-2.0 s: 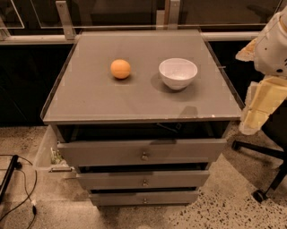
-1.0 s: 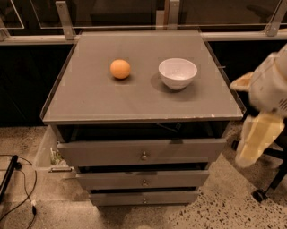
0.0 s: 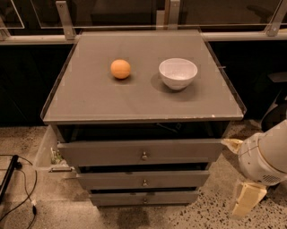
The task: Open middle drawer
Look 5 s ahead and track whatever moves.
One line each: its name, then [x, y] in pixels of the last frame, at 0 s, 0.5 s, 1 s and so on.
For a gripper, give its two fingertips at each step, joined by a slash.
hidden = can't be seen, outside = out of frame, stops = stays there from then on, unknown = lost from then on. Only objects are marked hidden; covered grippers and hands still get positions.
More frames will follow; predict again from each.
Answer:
robot gripper: [221, 141]/[235, 216] [216, 155]/[228, 223] [214, 164]/[223, 224] [210, 169]/[217, 225] [197, 174]/[206, 227] [187, 175]/[196, 226] [182, 169]/[189, 218] [184, 167]/[190, 215] [189, 163]/[191, 206] [189, 162]/[190, 204] [185, 162]/[187, 202]

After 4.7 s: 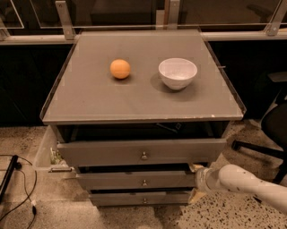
grey wooden drawer with metal knob: [143, 176] [143, 176] [143, 176] [143, 177] [143, 178] [143, 180] [143, 181] [143, 183] [143, 187] [143, 191] [143, 192]
robot gripper: [188, 162]/[189, 203] [184, 163]/[186, 201] [181, 163]/[183, 199] [178, 165]/[180, 194] [175, 170]/[176, 186] [176, 173]/[177, 189] [176, 174]/[178, 190] [178, 176]/[181, 198] [183, 184]/[192, 224] [183, 195]/[188, 218] [183, 197]/[186, 215]

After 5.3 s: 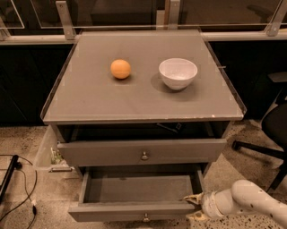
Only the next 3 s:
grey wooden drawer with metal knob: [143, 193] [143, 194] [143, 195] [143, 201] stops
robot gripper: [183, 199]/[186, 216] [185, 200]/[195, 227] [188, 202]/[198, 227] [193, 215]/[203, 227] stops

